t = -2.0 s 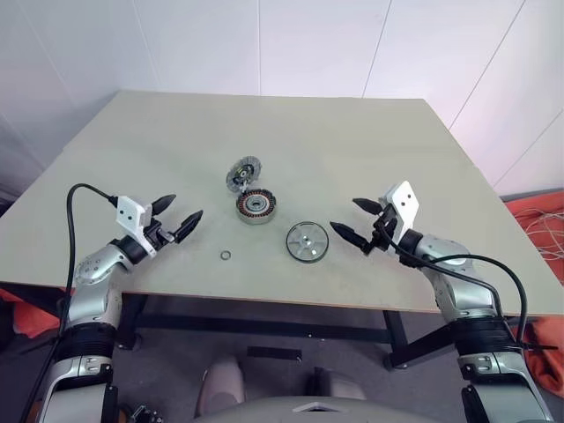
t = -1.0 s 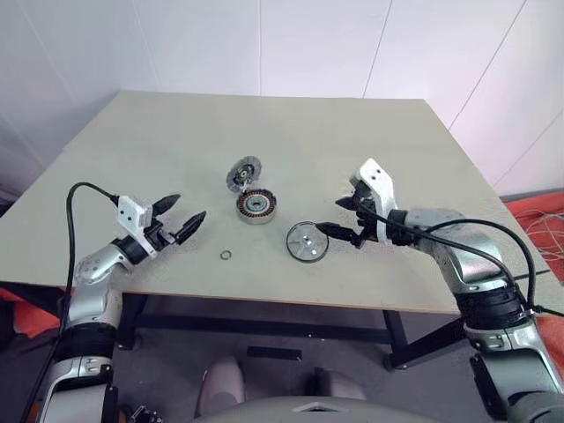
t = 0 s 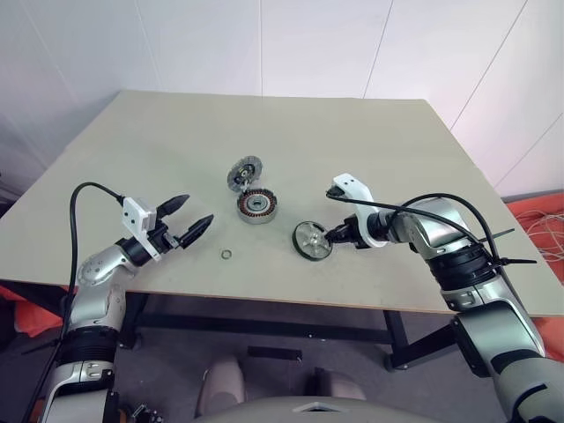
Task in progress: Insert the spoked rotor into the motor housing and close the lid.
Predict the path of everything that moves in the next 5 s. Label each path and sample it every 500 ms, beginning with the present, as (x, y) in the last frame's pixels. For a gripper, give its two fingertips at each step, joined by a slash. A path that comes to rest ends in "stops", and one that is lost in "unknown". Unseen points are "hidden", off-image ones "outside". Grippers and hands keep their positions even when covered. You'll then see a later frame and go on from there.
spoked metal rotor: (312, 241) (315, 241) (340, 220) (342, 224) (341, 225) (338, 225) (334, 224) stops
motor housing with copper coils: (257, 206) (257, 206) (256, 206) (256, 206) (255, 206) (253, 205) (251, 205) (249, 205) (258, 208) (270, 212) (283, 216)
round grey motor lid: (245, 174) (245, 174) (244, 174) (244, 174) (243, 174) (241, 174) (239, 173) (237, 173) (249, 175) (266, 178) (284, 181)
right gripper: (327, 234)/(324, 237) (325, 232)/(323, 234) (350, 208)/(348, 211) (340, 210)/(335, 217) (308, 206)/(299, 226) (278, 203)/(267, 235) (265, 198)/(256, 229) (252, 194)/(245, 222) (257, 198)/(253, 220) (271, 202)/(266, 222) (284, 206)/(279, 225)

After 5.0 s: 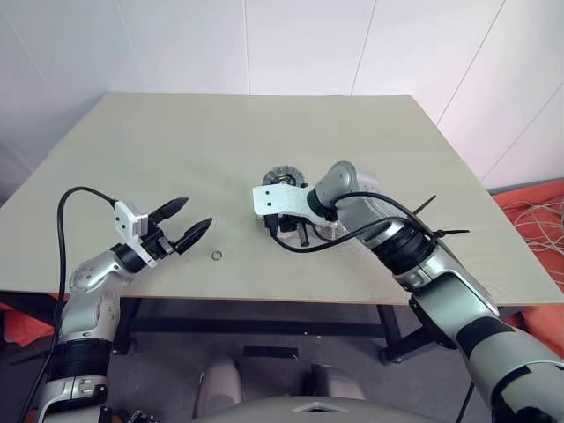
motor housing with copper coils: (283, 216) (269, 226) (268, 232) stops
round grey motor lid: (284, 181) (270, 189) (271, 197) stops
left gripper: (189, 197)/(212, 219) (189, 201)/(213, 221) (190, 203)/(214, 222) (195, 208)/(218, 225) (202, 223)/(224, 241) (208, 237)/(229, 257) (217, 242)/(230, 254) (225, 248)/(228, 251) (225, 247)/(227, 250) (249, 226)/(253, 229) (272, 216)/(275, 219)
right gripper: (284, 206)/(279, 225) (269, 217)/(265, 236) (270, 216)/(263, 243) (277, 204)/(267, 237) (295, 203)/(286, 236) (313, 202)/(305, 234) (319, 200)/(310, 232) (326, 197)/(316, 230) (328, 197)/(319, 230) (332, 197)/(323, 229) (337, 202)/(328, 234)

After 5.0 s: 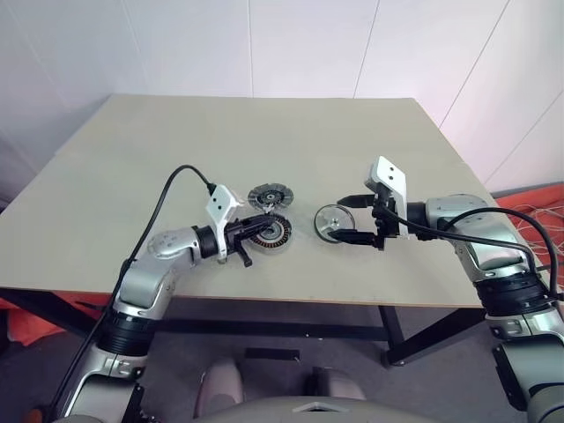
left gripper: (272, 216)/(275, 219) (235, 231)/(241, 239) (216, 239)/(238, 261) (220, 247)/(240, 266) (226, 251)/(237, 263) (231, 256)/(234, 260) (234, 242)/(236, 245) (224, 231)/(241, 248) (219, 247)/(241, 267) (219, 247)/(241, 269) (225, 253)/(230, 261)

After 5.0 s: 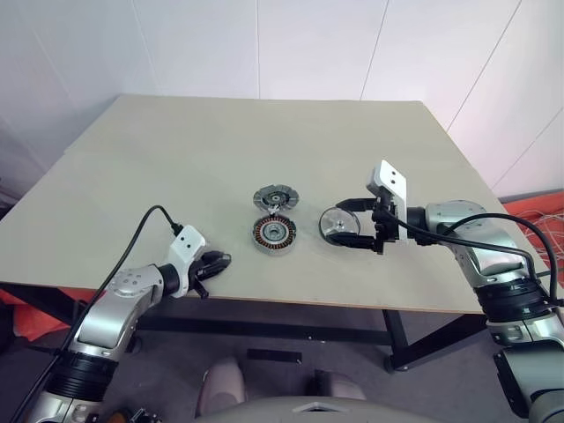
round grey motor lid: (276, 198) (276, 198) (276, 198) (277, 198) (277, 197) (280, 197) (282, 197) (283, 197) (283, 197) (286, 197) (290, 196)
small metal ring: (227, 257) (231, 253) (250, 236) (259, 232) (269, 228) (277, 226) (279, 228) stops
left gripper: (225, 253)/(230, 261) (230, 249)/(235, 257) (248, 232)/(252, 241) (256, 227)/(260, 236) (265, 222)/(269, 232) (274, 220)/(277, 230) (277, 222)/(280, 232) (279, 224)/(282, 234) (280, 225)/(284, 234) (283, 211)/(290, 228) (286, 197)/(296, 222)
right gripper: (335, 204)/(325, 237) (335, 204)/(325, 237) (334, 205)/(324, 237) (327, 206)/(317, 238) (320, 208)/(310, 239) stops

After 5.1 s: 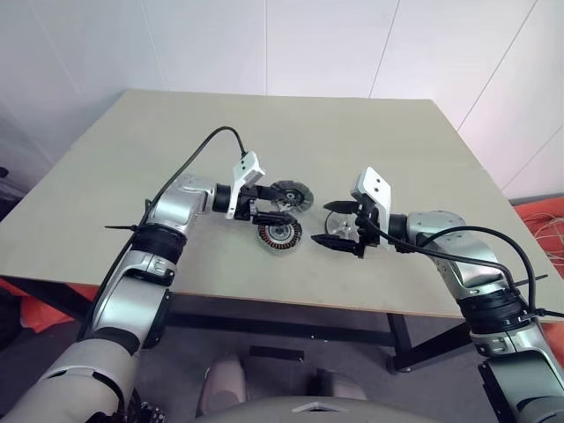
left gripper: (286, 195)/(297, 220) (262, 198)/(273, 219) (203, 198)/(219, 214) (183, 211)/(202, 224) (187, 211)/(206, 224) (187, 211)/(207, 223) stops
right gripper: (323, 206)/(311, 237) (318, 206)/(305, 235) (306, 207)/(294, 227) (286, 215)/(284, 219) (271, 220)/(269, 224) (270, 223)/(268, 227) (283, 223)/(281, 226) (317, 218)/(315, 221) (352, 203)/(336, 230) (349, 213)/(340, 230) (348, 220)/(345, 225)

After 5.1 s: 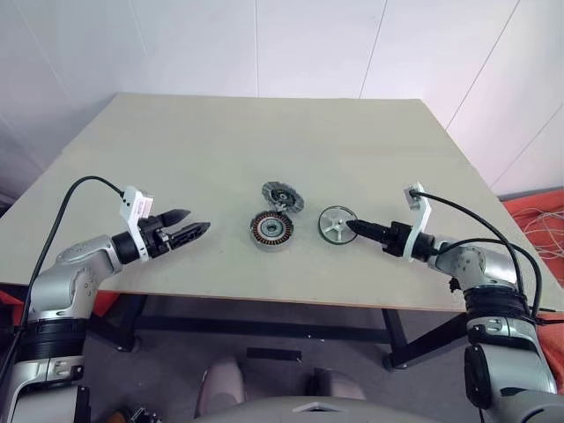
spoked metal rotor: (338, 226) (335, 220) (354, 228) (319, 231) (291, 225) (274, 218) (272, 219) (264, 219) stops
right gripper: (348, 221)/(346, 224) (348, 219)/(346, 222) (369, 228)/(367, 231) (336, 230)/(334, 233) (308, 222)/(307, 226) (290, 214)/(289, 219) (286, 215)/(286, 219) (279, 214)/(279, 219) stops

